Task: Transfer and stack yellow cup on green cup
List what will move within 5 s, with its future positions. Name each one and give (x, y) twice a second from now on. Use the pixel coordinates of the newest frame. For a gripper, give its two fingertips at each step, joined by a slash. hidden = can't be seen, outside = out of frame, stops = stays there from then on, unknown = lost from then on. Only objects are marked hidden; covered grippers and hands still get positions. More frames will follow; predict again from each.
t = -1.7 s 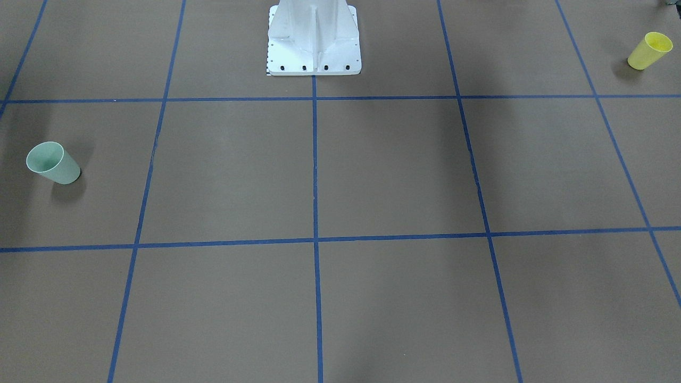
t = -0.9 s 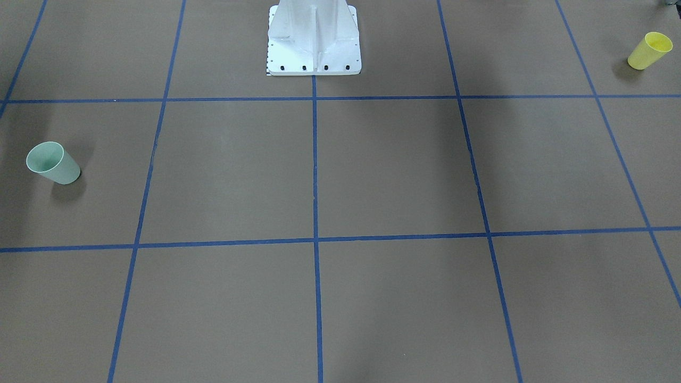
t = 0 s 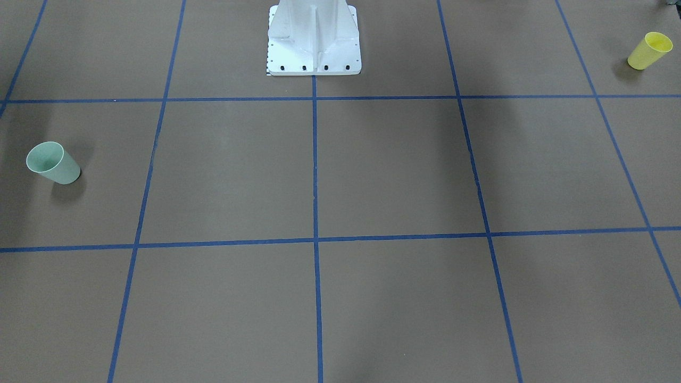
robot's left gripper: outside outside outside outside outside outside outside outside (659, 34)/outside (648, 53)/(678, 70) (650, 56)/(679, 73)

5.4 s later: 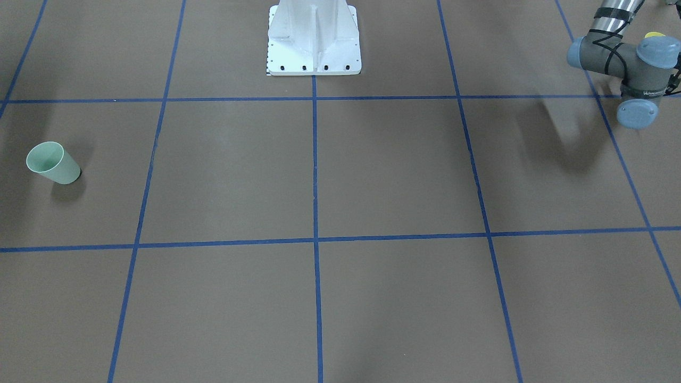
yellow cup: (649, 51) (649, 51) (649, 51) (649, 51) (650, 49) (652, 47) (659, 40) hidden hidden hidden hidden
robot's left gripper: (639, 54)/(667, 69) (633, 47)/(661, 61) (636, 43)/(663, 56) (638, 40)/(666, 52) (639, 39)/(665, 51) (645, 35)/(664, 45) (673, 10)/outside outside outside outside outside

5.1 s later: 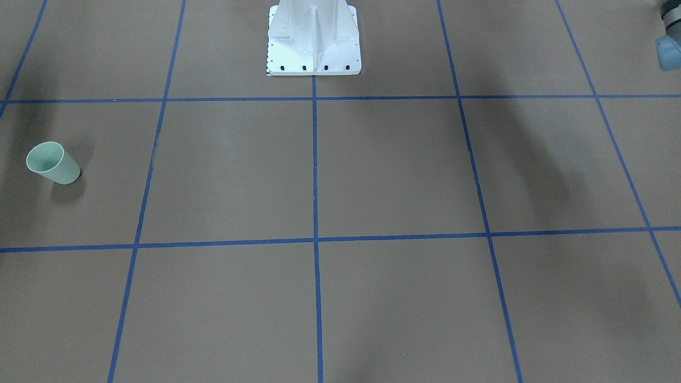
yellow cup: hidden hidden hidden hidden (429, 135) (411, 128) (403, 123) (398, 119) (397, 117) stops
robot's left gripper: outside outside (587, 174)/(556, 145) (450, 152)/(438, 122) (420, 159)/(410, 129) (400, 152)/(392, 122) (392, 145)/(385, 116) (389, 141)/(382, 112) stops
robot's right gripper: outside outside outside (81, 168)/(34, 192) (248, 139)/(202, 162) (327, 105)/(286, 131) (368, 92)/(326, 116) (384, 104)/(343, 119) (385, 119)/(346, 130) (391, 116)/(355, 127) (382, 121)/(371, 125)

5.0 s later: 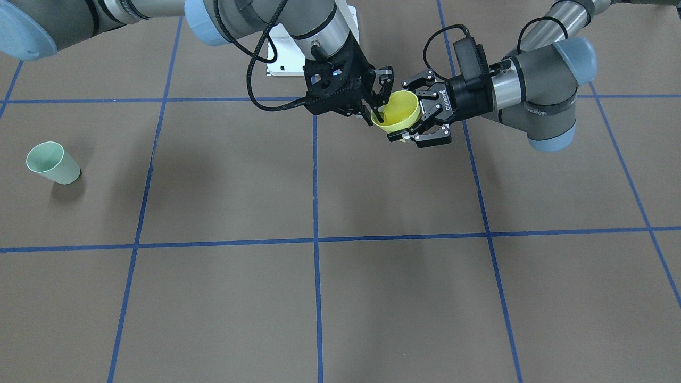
yellow cup: (396, 114) (394, 111) (391, 109) (381, 111) (331, 138) (280, 165) (210, 180) (136, 193) (90, 187) (61, 168) (33, 151)
robot's left gripper: (388, 136)/(382, 108) (386, 134)/(381, 106) (385, 129)/(380, 99) (386, 129)/(380, 95) (389, 130)/(383, 92) (399, 142)/(388, 99) (452, 189)/(427, 149) (553, 226)/(516, 197) (680, 234)/(632, 211) outside outside
robot's right gripper: (382, 121)/(371, 125) (379, 120)/(374, 122) (378, 116)/(373, 117) (369, 117)/(367, 118) (338, 127)/(336, 128) (266, 165)/(264, 165) (175, 196)/(173, 196) (104, 204)/(101, 205) (69, 194)/(66, 194) (33, 168)/(31, 168) outside

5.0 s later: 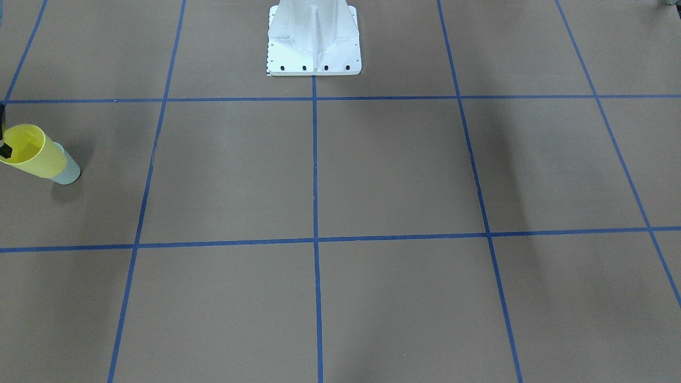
yellow cup: (34, 151) (23, 140) (17, 134) (22, 136) (28, 138) (34, 145) (41, 151) (46, 156) stops
robot's right gripper: outside outside outside (1, 140)/outside (8, 143)/(6, 143) (10, 147)/(8, 147) (9, 153)/(7, 154) (18, 152)/(2, 156) (6, 159)/outside outside outside

